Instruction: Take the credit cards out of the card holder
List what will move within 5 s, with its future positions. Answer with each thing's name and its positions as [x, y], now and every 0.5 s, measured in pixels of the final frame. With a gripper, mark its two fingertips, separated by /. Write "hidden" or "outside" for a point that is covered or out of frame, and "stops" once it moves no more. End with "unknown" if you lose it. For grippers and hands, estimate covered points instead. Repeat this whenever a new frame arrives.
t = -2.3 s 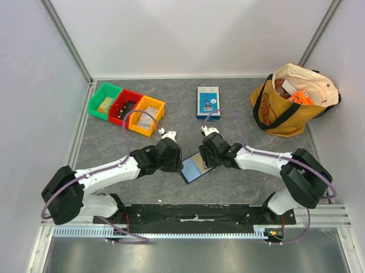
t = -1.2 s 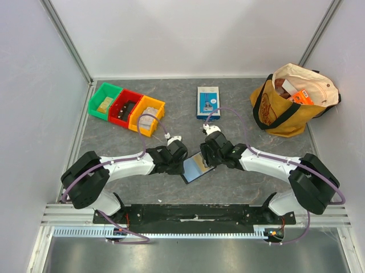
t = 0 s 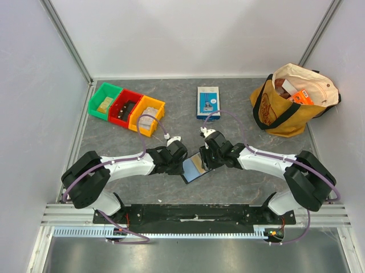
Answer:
gold credit card: [199, 163] [196, 164] [190, 168] [192, 168] [192, 168] [193, 168] [193, 168] stops
robot's left gripper: [180, 172]/[183, 172] [181, 171]/[184, 171] [181, 172]/[183, 172] [180, 168]/[183, 167] [183, 169]/[185, 169] [185, 170]/[185, 169] [185, 170]/[185, 169] [185, 169]/[186, 169] [188, 168]/[190, 168] [190, 171]/[191, 170] [190, 171]/[191, 171]
robot's right gripper: [202, 167]/[209, 164] [196, 165]/[203, 163] [192, 173]/[198, 170] [204, 161]/[214, 158] [197, 161]/[203, 159] [198, 165]/[201, 164] stops

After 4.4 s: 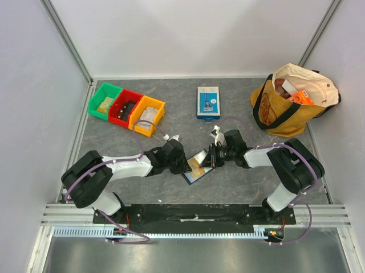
gold credit card: [196, 167] [196, 167] [196, 167] [197, 166] [198, 165] [203, 156] [202, 146] [196, 143] [189, 143] [186, 139] [192, 153]
robot's left gripper: [190, 170]/[191, 170] [190, 171]/[191, 171] [189, 171]/[190, 171] [189, 171]/[190, 171] [189, 171]/[190, 171] [189, 172]/[189, 172] [184, 159]/[193, 158] [190, 151]/[196, 151] [188, 150]/[188, 150] [183, 146]/[183, 146] [186, 159]/[186, 159]
robot's right gripper: [200, 166]/[201, 166] [199, 166]/[201, 166] [200, 164]/[200, 164] [202, 162]/[203, 162] [200, 164]/[201, 164] [206, 153]/[206, 153] [209, 143]/[209, 143] [200, 141]/[200, 141] [197, 144]/[201, 144] [201, 142]/[212, 133] [195, 154]/[199, 139]

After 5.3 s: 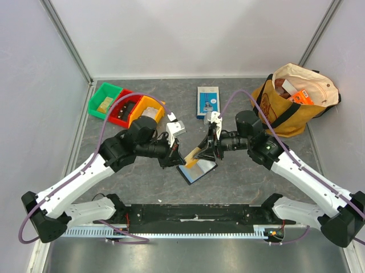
gold credit card: [193, 158] [194, 149] [196, 139] [192, 139] [189, 139] [187, 138] [171, 129] [173, 135] [174, 140] [168, 132] [162, 123]
robot's left gripper: [186, 162]/[186, 162] [170, 147]/[180, 156] [181, 148]/[187, 150] [186, 141]/[191, 143] [189, 141]/[191, 141] [187, 141]/[187, 141] [163, 125]/[163, 125] [170, 130]/[170, 130] [173, 141]/[173, 141] [171, 139]/[173, 142] [173, 137]/[173, 137]
robot's right gripper: [194, 156]/[195, 151] [197, 146]/[197, 146] [201, 137]/[201, 137] [198, 137]/[198, 137] [194, 139]/[194, 139] [194, 139]/[194, 139] [201, 140]/[209, 142] [193, 136]/[203, 128] [181, 144]/[182, 142] [180, 138]/[180, 138] [180, 136]/[181, 135]

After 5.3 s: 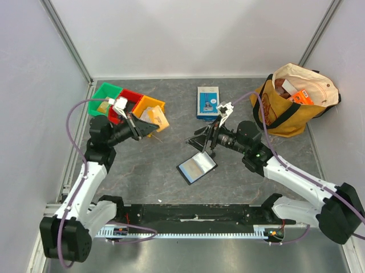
gold credit card: [159, 118] [107, 101] [100, 103] [101, 103] [103, 105] stops
robot's left gripper: [158, 126]/[158, 126] [110, 106]/[110, 106] [103, 106]/[103, 106] [102, 102]/[103, 100] [100, 111]/[103, 105] [140, 127]/[146, 123] [157, 157]/[162, 155] [163, 162]/[168, 160] [180, 164]/[184, 163] [188, 169]/[188, 169] [185, 167]/[185, 166]
robot's right gripper: [186, 140]/[194, 132] [193, 143]/[205, 134] [194, 144]/[207, 135] [194, 145]/[207, 136] [195, 149]/[208, 140] [191, 166]/[203, 156] [190, 174]/[200, 165] [194, 173]/[199, 168] [197, 168]/[201, 166] [201, 164]/[207, 162] [204, 154]/[211, 151]

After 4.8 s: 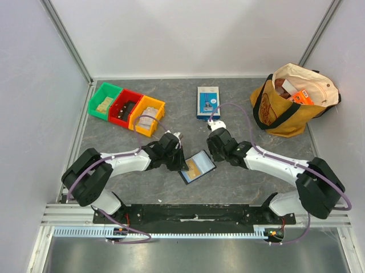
robot's right gripper: [212, 155]/[219, 153] [194, 160]/[200, 157] [195, 162]/[199, 161] [195, 165]/[197, 164] [195, 165]/[195, 165] [199, 163]/[199, 163] stops

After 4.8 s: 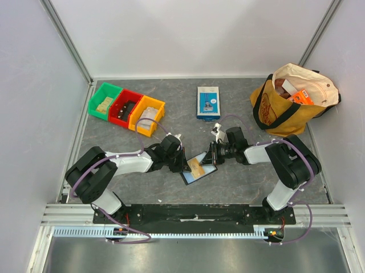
gold credit card: [196, 168] [196, 168] [197, 167] [199, 167] [203, 163] [204, 155] [202, 146] [201, 142] [199, 144] [195, 147] [194, 146]
robot's left gripper: [190, 170]/[190, 170] [190, 170]/[190, 170] [190, 171]/[190, 171] [190, 171]/[190, 171] [190, 171]/[190, 171] [184, 168]/[189, 167] [187, 152]/[192, 151] [189, 152]/[192, 151] [188, 153]/[191, 153] [193, 152]/[193, 152] [191, 149]/[191, 149]
robot's right gripper: [200, 164]/[201, 164] [200, 165]/[200, 165] [203, 164]/[203, 164] [200, 163]/[202, 163] [203, 160]/[203, 160] [210, 147]/[210, 147] [208, 141]/[208, 141] [206, 139]/[206, 139] [204, 141]/[204, 141] [200, 144]/[200, 144] [197, 140]/[205, 131]

